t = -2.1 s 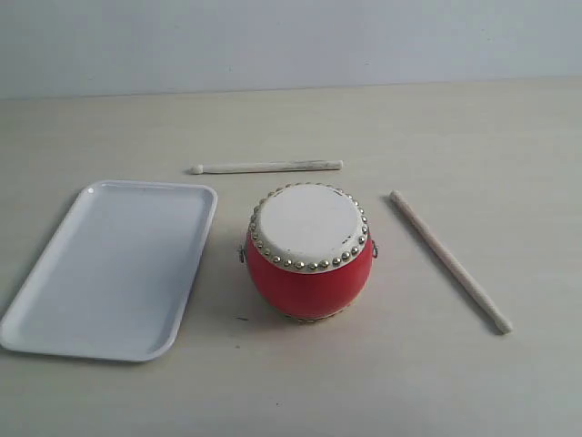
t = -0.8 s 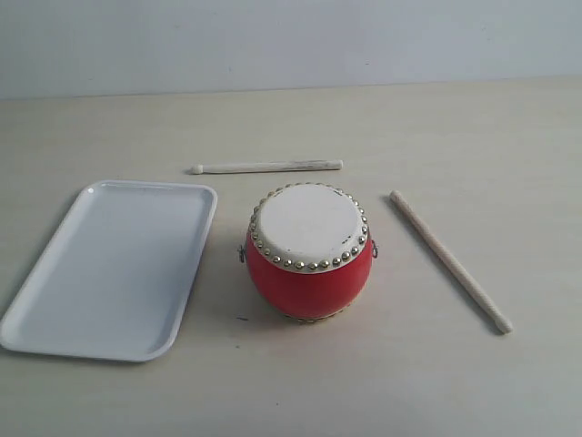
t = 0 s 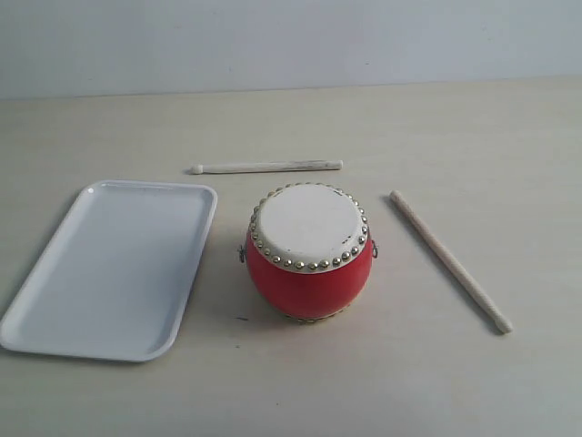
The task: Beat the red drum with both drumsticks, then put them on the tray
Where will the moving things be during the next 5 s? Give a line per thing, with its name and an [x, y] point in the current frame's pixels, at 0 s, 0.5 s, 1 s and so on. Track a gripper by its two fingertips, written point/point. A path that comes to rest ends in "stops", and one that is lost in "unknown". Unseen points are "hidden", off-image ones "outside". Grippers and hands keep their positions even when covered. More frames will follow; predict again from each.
robot's right gripper: outside outside outside outside [537, 16]/[538, 16] [548, 1]/[549, 1] [568, 9]/[569, 9] [543, 80]/[543, 80] [479, 138]/[479, 138] [434, 212]/[463, 202] [417, 255]/[446, 241]

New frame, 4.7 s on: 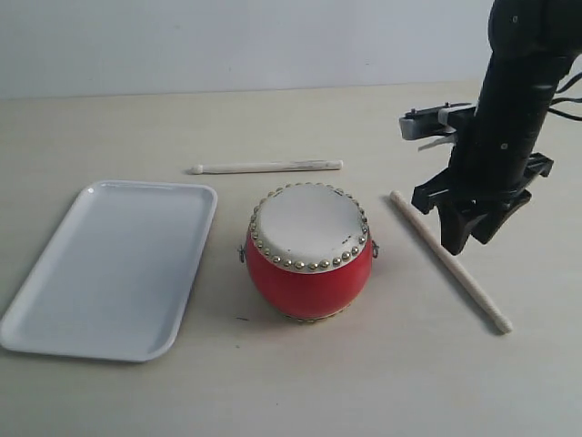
wooden drumstick: [451, 261] [451, 261] [450, 258] [449, 255] [435, 120] [328, 81] [254, 60] [195, 78] [198, 151] [207, 166] [199, 176]
robot's left gripper: outside outside outside outside outside outside outside outside [97, 185]/[97, 185] [123, 213]/[137, 256] [137, 238]/[160, 282]
robot's right gripper: [445, 253]/[476, 242] [426, 253]/[454, 237] [434, 278]/[461, 264] [442, 276]/[454, 270] [447, 130]/[461, 124] [333, 101]/[339, 86] [293, 47]/[286, 28] outside [201, 143]/[177, 134] [227, 157]/[203, 149] [225, 159]/[201, 151]

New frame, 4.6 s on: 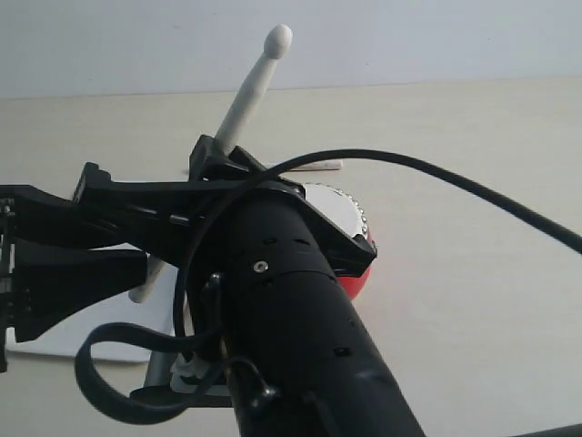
wooden drumstick: [208, 166] [197, 179] [185, 192] [174, 206] [173, 204] [144, 174] [100, 127] [64, 82] [28, 36] [29, 19] [48, 22]
robot's left gripper: [133, 226]/[150, 271] [137, 238]/[160, 282] [142, 248]/[163, 294] [155, 275]/[171, 319] [163, 296]/[168, 314] [150, 249]/[159, 261] [115, 217]/[128, 223] [64, 96]/[81, 100] [22, 30]/[41, 35] [29, 32]/[48, 36] [57, 57]/[74, 62]
robot's right gripper: [227, 157]/[203, 149] [223, 161]/[199, 153] [208, 177]/[183, 171] [192, 191]/[166, 186] [190, 193]/[164, 189] [228, 193]/[146, 153] [401, 60]/outside [383, 22]/outside [339, 47]/[362, 16] [343, 82]/[351, 57] [330, 108]/[332, 84]

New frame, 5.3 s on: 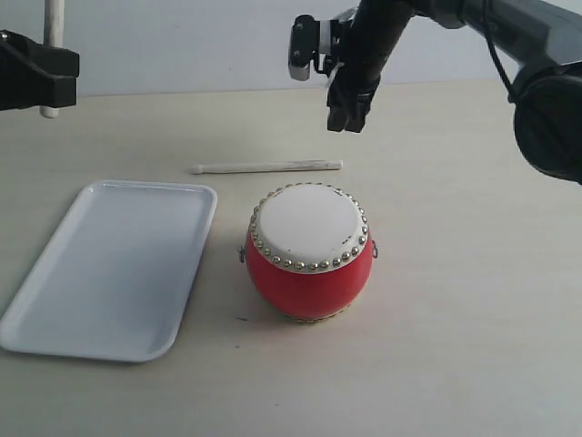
wooden drumstick: [54, 24] [53, 24] [52, 24] [52, 24] [52, 24] [52, 24] [54, 24] [67, 70] [58, 79] [29, 52] [46, 125]
wooden drumstick: [267, 167] [267, 167] [267, 167] [268, 168] [268, 167] [267, 149] [268, 95] [302, 62] [342, 63] [387, 93] [401, 138]
robot's left gripper: [58, 57]/[75, 62] [58, 57]/[75, 62] [56, 57]/[73, 62] [56, 57]/[73, 62] [55, 57]/[72, 62] [55, 57]/[72, 62] [58, 58]/[75, 62] [94, 111]/[109, 114] [65, 212]/[81, 214] [31, 113]/[49, 114] outside
robot's right gripper: [333, 131]/[333, 108] [310, 148]/[311, 124] [305, 168]/[306, 145] [310, 185]/[311, 162] [312, 177]/[311, 168] [310, 160]/[310, 151] [311, 115]/[314, 105] [323, 57]/[331, 48] [371, 99]/[382, 91] [426, 135]/[437, 125] [425, 136]/[436, 126]

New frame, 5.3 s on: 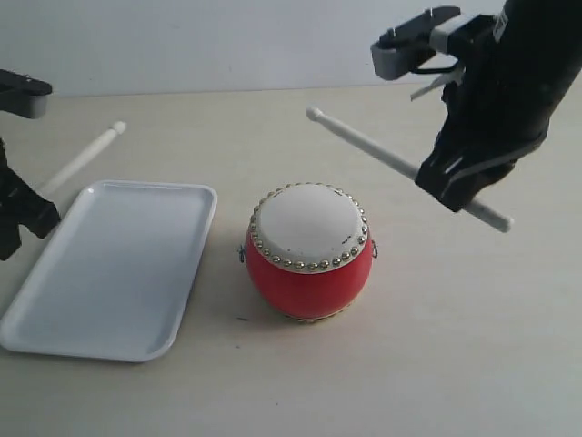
wooden drumstick: [60, 178] [120, 241] [159, 267] [172, 252] [171, 217] [167, 192] [191, 261] [186, 180] [199, 279] [201, 212] [194, 234]
wooden drumstick: [409, 169] [454, 234] [459, 247] [451, 249] [440, 252] [443, 299] [449, 230] [432, 284] [430, 184] [420, 285] [425, 266]
robot's left gripper: outside/[13, 254] [71, 284]/[86, 300] [120, 326]/[134, 341] [151, 319]/[165, 334] [114, 291]/[129, 308] [119, 243]/[135, 259] [145, 348]/[158, 364] [134, 228]/[151, 243] [156, 359]/[169, 374] [148, 292]/[163, 308] [143, 264]/[159, 279]
robot's right gripper: [446, 209]/[457, 199] [488, 281]/[501, 271] [497, 317]/[509, 306] [488, 287]/[500, 276] [478, 290]/[490, 279] [472, 354]/[484, 344] [487, 277]/[500, 265] [465, 381]/[477, 371] [451, 260]/[463, 250] [439, 353]/[451, 344] [453, 389]/[464, 380]

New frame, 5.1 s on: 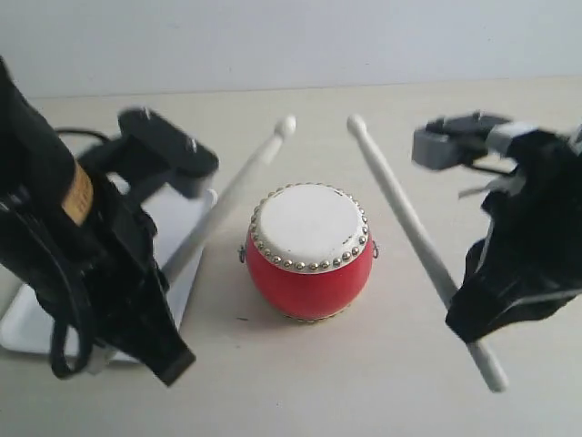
wooden drumstick: [192, 246] [191, 239] [194, 300] [187, 290] [165, 176] [126, 111] [121, 126] [131, 149] [113, 178] [103, 211] [94, 229]
wooden drumstick: [427, 253] [435, 249] [479, 153] [483, 83] [426, 50] [394, 32] [354, 62] [345, 68] [344, 74] [344, 79] [344, 79]
robot's left gripper: [141, 324]/[155, 340] [140, 316]/[154, 332] [162, 305]/[176, 320] [154, 378]/[166, 394] [133, 278]/[149, 293] [108, 204]/[127, 215] [109, 206]/[125, 212] [127, 216]/[142, 221] [84, 256]/[100, 259] [94, 270]/[109, 273] [72, 294]/[88, 297]
robot's right gripper: [452, 331]/[464, 321] [461, 327]/[473, 317] [456, 283]/[468, 273] [508, 203]/[521, 191] [417, 141]/[432, 134] [381, 100]/[395, 94] [356, 162]/[367, 155] [353, 137]/[364, 129] [351, 145]/[362, 136] [350, 150]/[362, 142] [350, 150]/[361, 142]

